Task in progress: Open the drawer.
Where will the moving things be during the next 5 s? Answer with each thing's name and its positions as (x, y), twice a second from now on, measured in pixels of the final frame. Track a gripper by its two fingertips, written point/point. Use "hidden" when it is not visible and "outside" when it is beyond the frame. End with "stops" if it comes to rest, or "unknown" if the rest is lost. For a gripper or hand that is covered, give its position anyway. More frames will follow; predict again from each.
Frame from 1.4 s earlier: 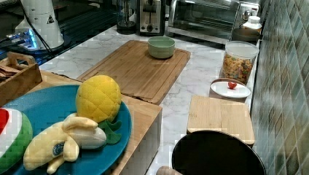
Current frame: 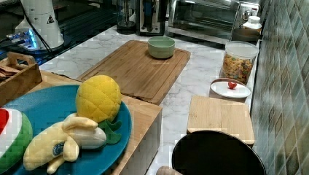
wooden drawer with black handle: (72, 125) (72, 125) (72, 125) (72, 125) (72, 125) (72, 125) (72, 125) (72, 125) (74, 122) (89, 106) (104, 89)
black robot gripper: (149, 31)/(160, 24) (117, 53)/(138, 45) (96, 68)/(120, 60) (84, 79)/(108, 71) (93, 81)/(117, 74) (100, 85)/(124, 77) (96, 92)/(119, 85) (92, 99)/(115, 92) (98, 98)/(122, 91) (110, 84)/(131, 78) (122, 70)/(140, 66)

